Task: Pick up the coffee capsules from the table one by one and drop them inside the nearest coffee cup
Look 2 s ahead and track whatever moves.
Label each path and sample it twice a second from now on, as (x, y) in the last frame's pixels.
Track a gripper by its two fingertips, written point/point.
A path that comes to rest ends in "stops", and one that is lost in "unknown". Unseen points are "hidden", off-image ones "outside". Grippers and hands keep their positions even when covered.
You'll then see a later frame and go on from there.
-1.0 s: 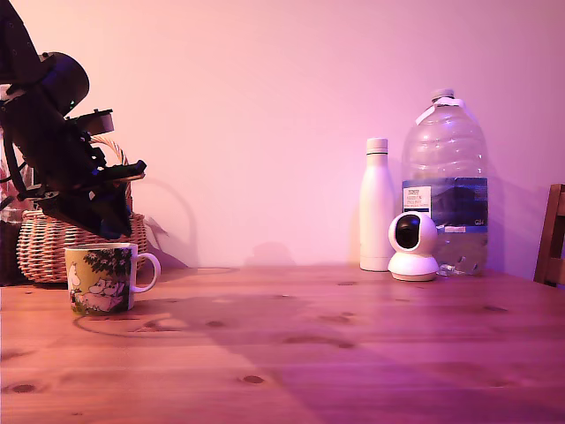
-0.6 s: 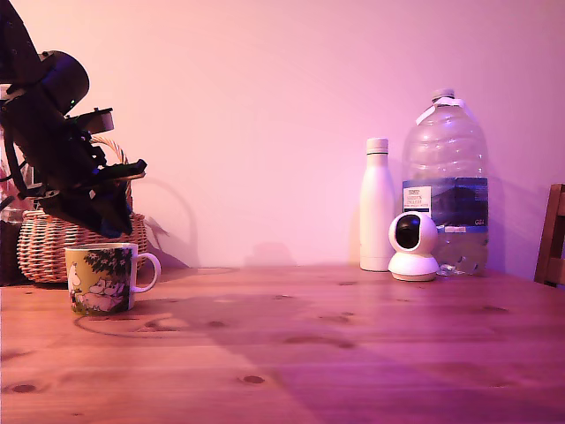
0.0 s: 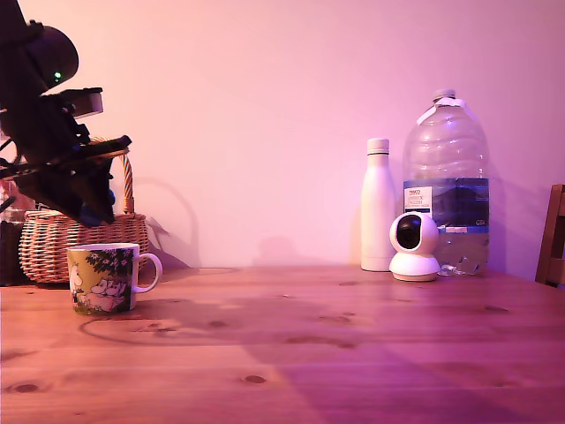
blue coffee capsule: (95, 209) (92, 215) (94, 232) hidden hidden
gripper: (92, 227)/(108, 224) (89, 230)/(105, 227) (84, 230)/(108, 226) (76, 229)/(124, 220) (84, 229)/(112, 224)

